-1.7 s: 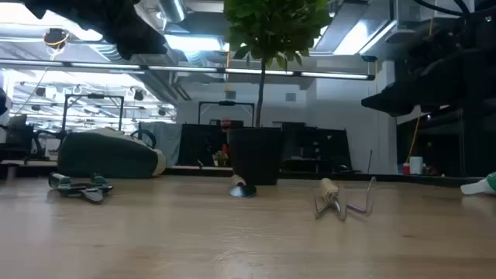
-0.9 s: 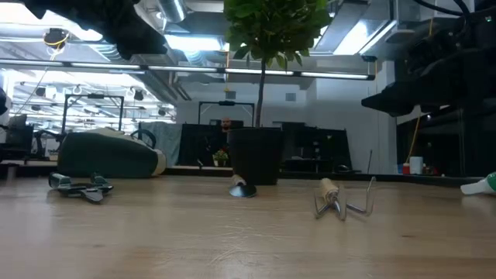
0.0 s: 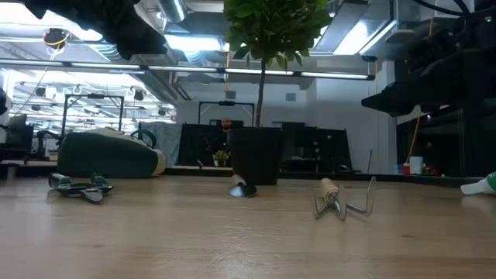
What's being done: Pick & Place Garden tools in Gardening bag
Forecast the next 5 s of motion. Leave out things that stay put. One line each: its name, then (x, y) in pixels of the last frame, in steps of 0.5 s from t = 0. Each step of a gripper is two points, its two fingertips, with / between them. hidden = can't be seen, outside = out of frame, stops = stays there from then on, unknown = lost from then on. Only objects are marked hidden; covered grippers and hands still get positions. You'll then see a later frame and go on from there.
robot's left gripper: (166, 51)/(164, 42) (166, 51)/(165, 42) (166, 51)/(164, 42) (166, 51)/(164, 42) (166, 51)/(164, 42) (166, 51)/(164, 42) (166, 50)/(164, 42) (166, 50)/(165, 42) (167, 49)/(165, 42) (168, 52)/(169, 46) (147, 65)/(155, 64)
robot's right gripper: (382, 93)/(361, 103) (382, 93)/(361, 103) (382, 93)/(361, 103) (382, 93)/(361, 103) (382, 100)/(361, 97) (382, 95)/(361, 100) (380, 53)/(359, 67) (381, 49)/(359, 63) (379, 53)/(359, 65) (379, 54)/(359, 66) (379, 59)/(358, 70)

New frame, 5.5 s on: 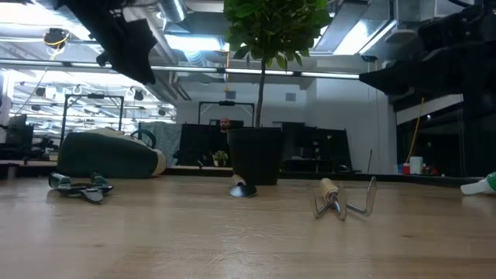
cream and green canvas gardening bag: (111, 153) (111, 153) (111, 153) (110, 154) (107, 154) (102, 153) (104, 151) (137, 144) (166, 139) (166, 138) (169, 133)
robot's left gripper: (147, 85)/(154, 84) (138, 108)/(145, 105) (119, 119)/(123, 116) (120, 129)/(126, 128) (114, 135)/(119, 132) (101, 126)/(103, 124) (102, 126)/(102, 126) (149, 105)/(149, 105) (164, 110)/(164, 110) (168, 100)/(168, 100) (173, 90)/(173, 90)

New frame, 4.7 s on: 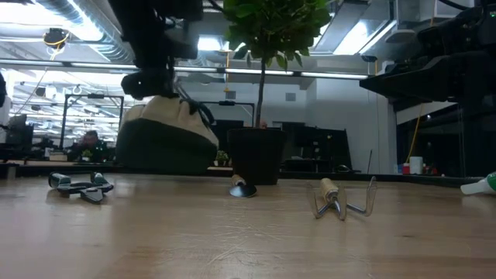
cream and green canvas gardening bag: (167, 136) (171, 131) (180, 126) (182, 129) (184, 132) (166, 128) (144, 122) (136, 119) (149, 119) (163, 119) (166, 119)
robot's left gripper: (171, 97)/(171, 97) (178, 83)/(178, 83) (186, 75)/(186, 75) (187, 74)/(187, 74) (188, 79)/(188, 79) (203, 66)/(203, 66) (192, 74)/(192, 74) (194, 99)/(194, 99) (204, 65)/(201, 61) (181, 7)/outside (113, 28)/(106, 14)
robot's right gripper: (381, 82)/(359, 84) (391, 62)/(362, 74) outside/(336, 15) (275, 57)/(247, 62) (217, 109)/(213, 101) (210, 131)/(208, 121) (210, 149)/(212, 139) (212, 151)/(212, 143) (220, 145)/(221, 140) (285, 105)/(265, 115) (353, 64)/(328, 81)

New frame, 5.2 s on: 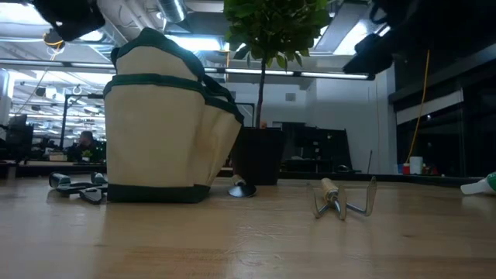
cream and green canvas gardening bag: (166, 119) (175, 124) (190, 132) (187, 133) stops
robot's left gripper: (90, 25)/(73, 0) (123, 53)/(99, 28) (167, 123)/(161, 118) (151, 109)/(146, 104) (142, 60)/(136, 44) (110, 38)/(100, 16) (113, 29)/(104, 9) (114, 29)/(104, 10) (115, 30)/(103, 13) (131, 42)/(123, 28) (117, 48)/(105, 33)
robot's right gripper: (376, 50)/(347, 70) (389, 41)/(356, 63) (389, 42)/(357, 64) (396, 56)/(362, 75) (396, 57)/(361, 72) (383, 32)/(352, 56) (384, 24)/(353, 50) (408, 1)/(367, 29) (444, 8)/(393, 34) (455, 48)/(400, 61) (432, 101)/(391, 101)

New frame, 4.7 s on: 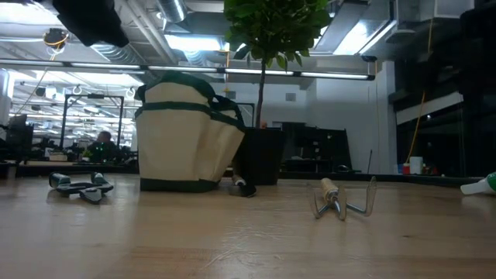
green-handled pruning shears: (81, 188) (81, 188) (81, 188) (81, 188) (81, 188) (81, 188) (81, 188) (82, 188) (82, 183) (57, 177) (45, 164)
robot's left gripper: (124, 43)/(113, 26) (117, 48)/(106, 33) (116, 51)/(104, 36) (88, 48)/(69, 27) (62, 88)/(42, 79) (68, 98)/(46, 96) (63, 146)/(39, 151) (73, 183)/(48, 193) (53, 195)/(39, 201) (33, 196)/(28, 198) (8, 179)/(2, 179)
robot's right gripper: (457, 63)/(401, 72) (423, 100)/(387, 102) (405, 109)/(379, 108) (397, 110)/(375, 110) (397, 110)/(375, 110) (396, 110)/(375, 110) (397, 110)/(375, 110) (397, 110)/(375, 110) (397, 110)/(375, 110) (388, 76)/(371, 86) (389, 82)/(371, 92)

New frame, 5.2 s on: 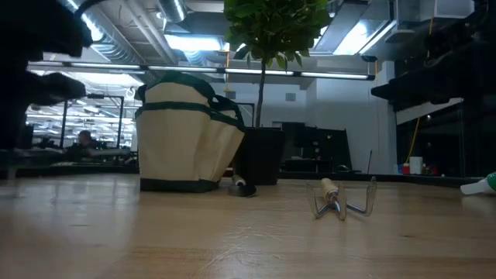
green-handled pruning shears: (48, 157) (81, 37) (135, 9) hidden (160, 1) (145, 2) (150, 2) (167, 4) (184, 3) stops
robot's left gripper: outside (75, 46)/(71, 44) outside outside outside outside outside outside outside outside outside

